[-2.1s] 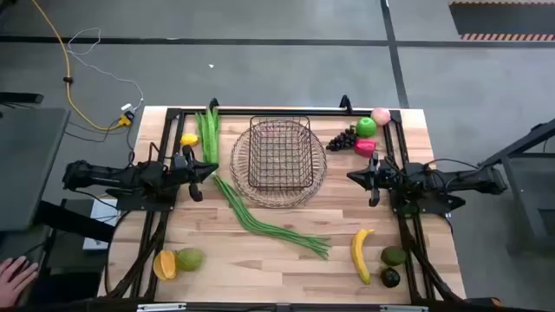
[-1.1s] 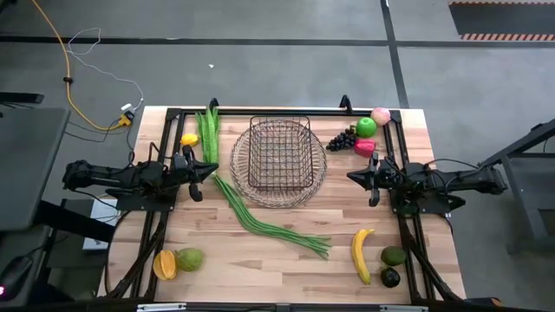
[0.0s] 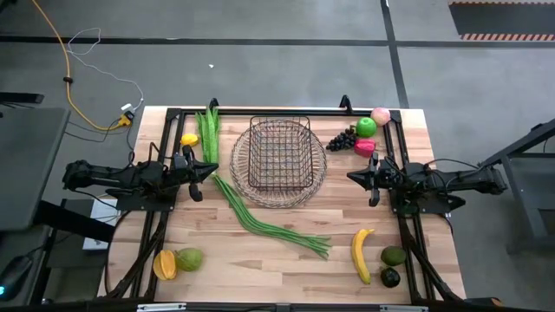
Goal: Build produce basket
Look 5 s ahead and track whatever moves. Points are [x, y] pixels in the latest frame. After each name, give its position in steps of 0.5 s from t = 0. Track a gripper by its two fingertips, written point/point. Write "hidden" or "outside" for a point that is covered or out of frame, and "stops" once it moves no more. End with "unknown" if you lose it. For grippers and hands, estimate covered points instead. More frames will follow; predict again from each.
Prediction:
robot's right gripper: [347, 175]/[347, 175] [347, 175]/[347, 175] [347, 175]/[347, 175] [347, 175]/[347, 175] [347, 175]/[347, 175] [347, 175]/[347, 175] [347, 175]/[347, 175] [347, 175]/[347, 175] [359, 171]/[359, 171] [347, 201]/[347, 201] [364, 245]/[364, 245]

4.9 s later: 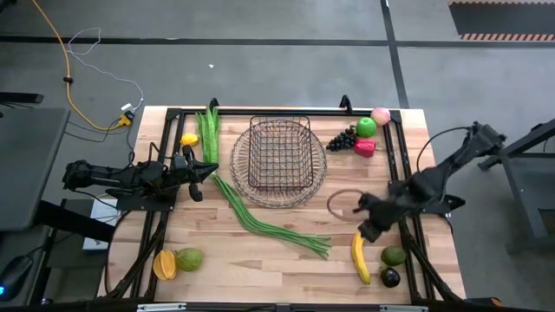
yellow banana: [359, 255] [359, 255] [359, 255] [360, 255] [353, 241] [323, 190] [298, 147] [284, 153] [271, 159] stops
robot's right gripper: [362, 239]/[362, 239] [358, 255]/[362, 254] [352, 251]/[366, 247] [350, 248]/[364, 245] [351, 246]/[354, 245] [311, 192]/[312, 189] [287, 141]/[291, 138] [265, 154]/[268, 152] [258, 154]/[266, 151] [263, 150]/[271, 144] [305, 148]/[312, 138]

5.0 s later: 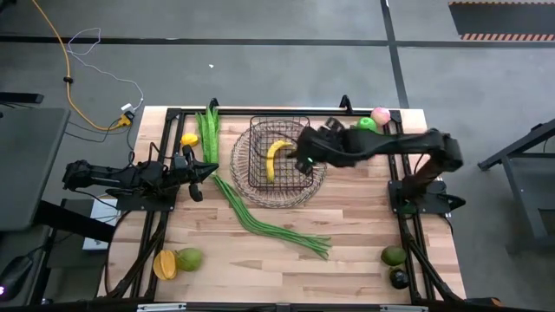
robot's left gripper: [219, 166]/[219, 166] [219, 166]/[219, 166] [219, 166]/[219, 166] [215, 160]/[215, 160] [211, 160]/[211, 163] [215, 161]/[213, 177] [232, 180]/[225, 200] [200, 223]/[195, 243] [179, 235]/[177, 255] [178, 243]/[176, 261] [177, 242]/[175, 255]
robot's right gripper: [305, 148]/[312, 138] [319, 165]/[323, 156] [324, 170]/[325, 160] stops

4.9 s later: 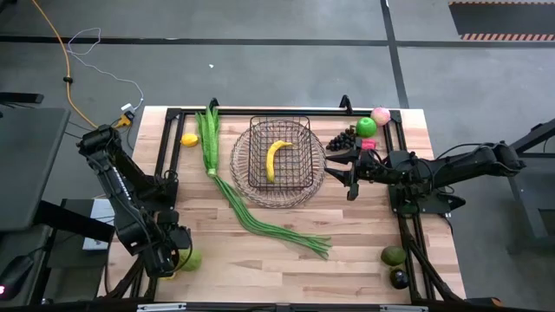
olive-green round fruit: [189, 259] [189, 259] [188, 259] [187, 259] [186, 260] [186, 260] [186, 260] [186, 260] [186, 260] [186, 259] [214, 217]
robot's left gripper: [177, 241]/[175, 256] [177, 243]/[175, 254] [176, 245]/[176, 252] [177, 246]/[176, 250] [175, 246]/[174, 253] [180, 241]/[178, 254] [182, 246]/[179, 257] [180, 247]/[178, 256] [179, 249]/[178, 254] [178, 252]/[178, 252] [185, 245]/[185, 246]

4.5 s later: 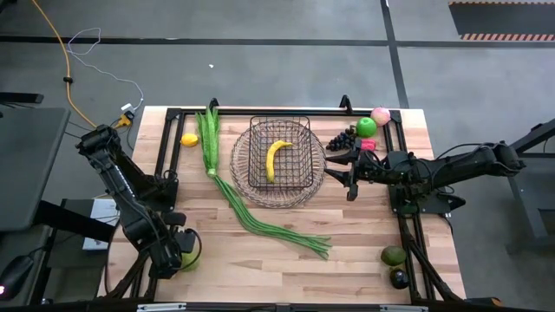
olive-green round fruit: [186, 259] [214, 217] [241, 175] [268, 133] [274, 136] stops
robot's left gripper: [178, 252]/[178, 252] [185, 245]/[185, 246] [230, 177]/[230, 177] [258, 134]/[258, 134] [259, 138]/[259, 138] [258, 131]/[257, 136] [258, 124]/[256, 135] [280, 132]/[282, 145] [282, 159]/[280, 173] [245, 166]/[244, 180] [239, 168]/[238, 181]

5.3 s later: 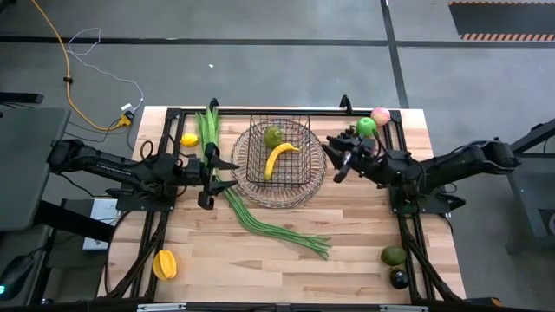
robot's right gripper: [321, 144]/[325, 137] [315, 149]/[320, 142] [320, 137]/[326, 131] [356, 133]/[365, 131] [372, 147]/[381, 147] [376, 145]/[385, 145] [373, 148]/[381, 145] [375, 145]/[382, 141] [367, 151]/[372, 145] [364, 158]/[370, 153] [362, 158]/[368, 153]

